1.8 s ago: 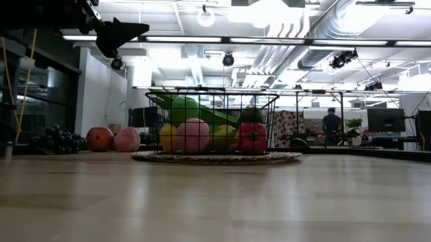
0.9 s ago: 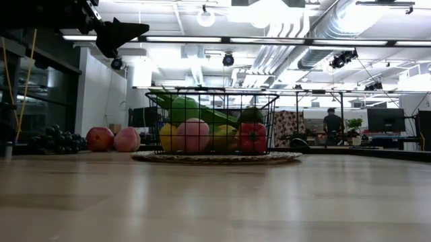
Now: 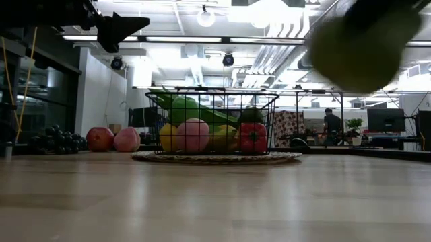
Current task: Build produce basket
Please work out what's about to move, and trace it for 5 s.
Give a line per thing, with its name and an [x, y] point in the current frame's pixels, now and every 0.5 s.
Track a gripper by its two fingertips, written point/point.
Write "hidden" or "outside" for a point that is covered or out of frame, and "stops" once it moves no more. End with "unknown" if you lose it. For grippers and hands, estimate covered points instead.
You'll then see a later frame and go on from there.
green pear: [361, 50] [283, 121] [235, 57] [218, 75] [221, 92] [222, 95] [221, 106] [219, 117] stops
robot's left gripper: [152, 22]/outside [153, 33]/[145, 3] [160, 30]/[154, 7] [160, 24]/[154, 2] [161, 30]/[155, 6] [161, 31]/[155, 7] [160, 32]/[156, 9] [152, 37]/[147, 15] stops
robot's right gripper: [351, 36]/[346, 74] [272, 109]/[270, 133] [226, 32]/[225, 54] [203, 65]/[216, 76] [209, 90]/[226, 100] [209, 91]/[224, 99] [208, 83]/[225, 91] [237, 37]/[246, 54] [257, 23]/[259, 46] [260, 21]/[258, 45] outside/[339, 58]

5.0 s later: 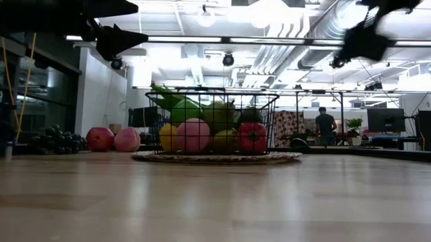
dark green avocado: hidden hidden hidden hidden hidden hidden hidden [292, 86] [269, 82] [255, 84] [256, 86]
robot's right gripper: outside/[339, 58] outside outside outside outside outside outside [265, 48]/[265, 65] [247, 46]/[252, 58] [244, 79]/[254, 87] [244, 80]/[255, 89]

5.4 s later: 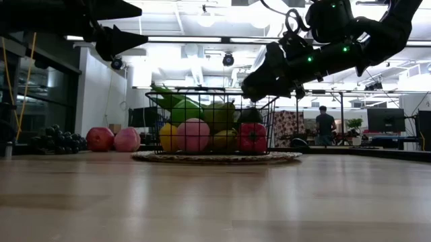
dark green avocado: [257, 87] [243, 107] [240, 110] stops
robot's left gripper: [150, 39]/[148, 17] [150, 40]/[148, 19] [150, 40]/[148, 19] [131, 76]/[147, 66] [78, 117]/[104, 124] [60, 125]/[88, 135] [47, 127]/[79, 134] [54, 123]/[85, 127] [44, 130]/[69, 134] [41, 128]/[67, 132] [47, 125]/[73, 129]
robot's right gripper: [244, 83]/[255, 92] [242, 62]/[254, 76] [251, 15]/[247, 41] [249, 18]/[247, 43] [249, 21]/[247, 45] [248, 23]/[248, 47] stops

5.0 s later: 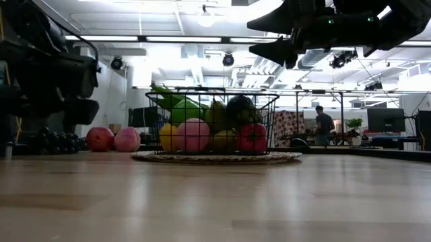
bunch of dark grapes: [55, 142] [55, 142] [55, 142] [55, 142] [55, 142] [55, 142] [54, 142] [75, 126] [101, 99] [110, 54] [119, 24]
robot's left gripper: [47, 125]/[73, 129] [54, 127]/[78, 133] [68, 128]/[88, 134] [70, 131]/[88, 137] [70, 135]/[88, 140] [70, 137]/[86, 142] [75, 138]/[83, 141] [93, 125]/[97, 127] [116, 83]/[118, 83] [123, 34]/[125, 31] outside

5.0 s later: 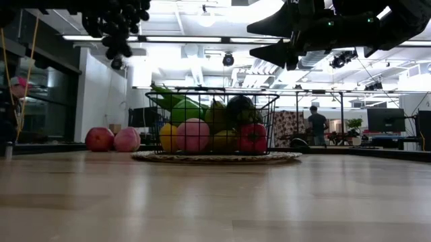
bunch of dark grapes: [119, 24] [143, 41] [168, 59] [177, 89] [180, 113] stops
robot's left gripper: outside [145, 7]/[145, 4] [175, 38]/[176, 36] [183, 58]/[185, 56] [176, 56]/[184, 50] [149, 40]/[151, 25] [140, 41]/[139, 26] [140, 41]/[139, 25] [139, 41]/[140, 28] [137, 49]/[140, 35] [123, 40]/[140, 29]
robot's right gripper: [247, 30]/[249, 52] [247, 29]/[249, 52] [247, 26]/[249, 49] [247, 26]/[249, 49] [247, 26]/[249, 49] [247, 25]/[249, 48] [247, 23]/[249, 46] [247, 23]/[249, 46] [247, 23]/[249, 46] [247, 20]/[249, 44] [247, 19]/[249, 43]

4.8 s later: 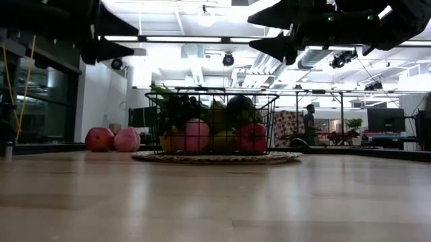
pink peach with leaf: [127, 140] [127, 140] [127, 140] [128, 140] [129, 140] [132, 127] [145, 65] [146, 25] [132, 22] [134, 27] [143, 44]
robot's left gripper: [134, 50]/[142, 34] [122, 46]/[143, 44] [118, 110]/[139, 113] [118, 123]/[138, 129] [116, 135]/[137, 140] [119, 134]/[133, 138] [133, 65]/[147, 63] [147, 28]/[149, 10] [141, 29]/[138, 11] [141, 30]/[138, 12] [143, 48]/[147, 35]

